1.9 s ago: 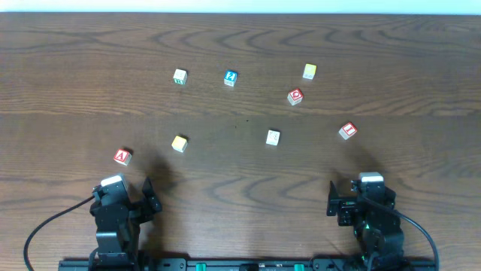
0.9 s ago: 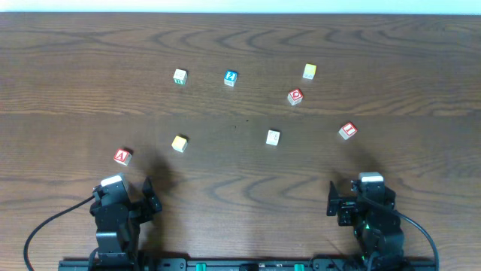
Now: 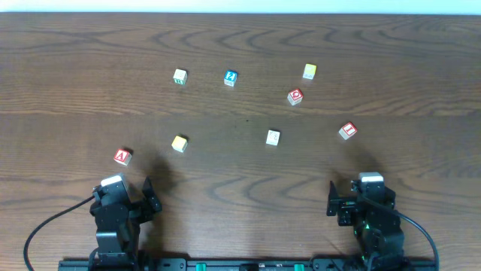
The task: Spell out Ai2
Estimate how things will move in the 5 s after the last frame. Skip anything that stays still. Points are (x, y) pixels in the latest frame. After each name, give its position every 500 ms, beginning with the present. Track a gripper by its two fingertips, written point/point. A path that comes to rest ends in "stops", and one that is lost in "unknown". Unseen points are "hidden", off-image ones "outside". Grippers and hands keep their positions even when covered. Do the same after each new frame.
robot's right gripper: (332, 183)/(371, 180) (332, 179)/(372, 177) (351, 144)/(396, 144) (349, 97)/(391, 105) (348, 64)/(384, 81) (344, 91)/(371, 115) (339, 107)/(363, 132) (333, 118)/(357, 142) (343, 120)/(359, 139) (344, 124)/(353, 135) (343, 128)/(350, 137)

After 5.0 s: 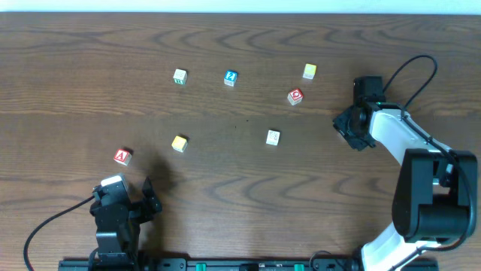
red letter I block: (346, 131) (343, 128) hidden hidden hidden hidden hidden hidden hidden hidden (247, 118)
robot's right gripper: (343, 128)/(350, 137) (339, 126)/(345, 132) (322, 84)/(330, 88) (263, 79)/(272, 80) (240, 109)/(248, 109) (244, 116)/(253, 116) (243, 121)/(251, 121) stops

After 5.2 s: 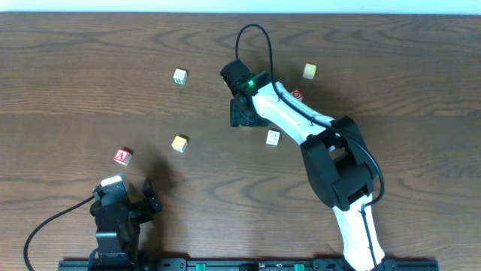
robot's right gripper: (239, 121)/(257, 122) (238, 117)/(257, 117) (234, 84)/(254, 83) (215, 68)/(233, 67) (223, 55)/(238, 56) (219, 66)/(239, 67) (221, 74)/(240, 76) (220, 77)/(240, 78) (222, 79)/(239, 80) (225, 78)/(236, 79) (226, 78)/(235, 79)

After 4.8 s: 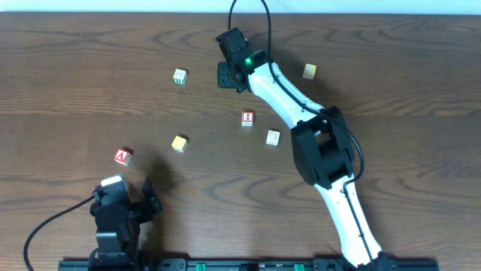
robot's right gripper: (225, 78)/(236, 79) (226, 78)/(235, 78) (230, 79)/(238, 79) (261, 59)/(271, 59) (264, 112)/(272, 113) (258, 115)/(265, 116) (260, 113)/(267, 115) (259, 115)/(266, 116) stops

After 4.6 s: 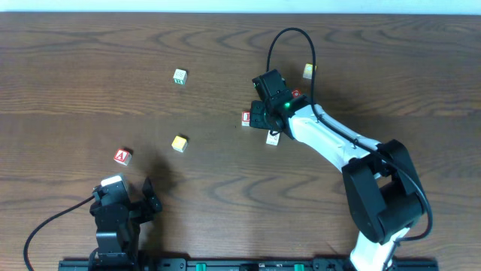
robot's left gripper: (111, 191)/(147, 180) (111, 190)/(147, 180) (111, 191)/(147, 180) (111, 191)/(147, 180) (111, 191)/(147, 180) (111, 191)/(147, 180) (111, 191)/(147, 180) (111, 191)/(147, 180) (111, 193)/(146, 182) (85, 186)/(126, 175) (92, 171)/(133, 165)
robot's right gripper: (257, 117)/(265, 118) (256, 117)/(265, 118) (254, 117)/(266, 118) (271, 108)/(276, 109) (309, 127)/(349, 132) (328, 163)/(368, 167) stops

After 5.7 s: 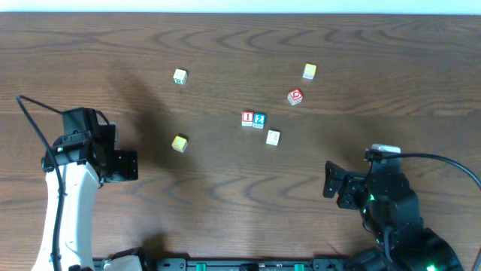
robot's left gripper: (92, 170)/(130, 168) (97, 157)/(132, 168) (104, 153)/(136, 166) (102, 145)/(133, 159) (102, 146)/(134, 159) (106, 151)/(136, 163) (112, 153)/(130, 160) (116, 154)/(126, 158) (115, 148)/(124, 150) (149, 102)/(158, 101) (203, 100)/(212, 101)

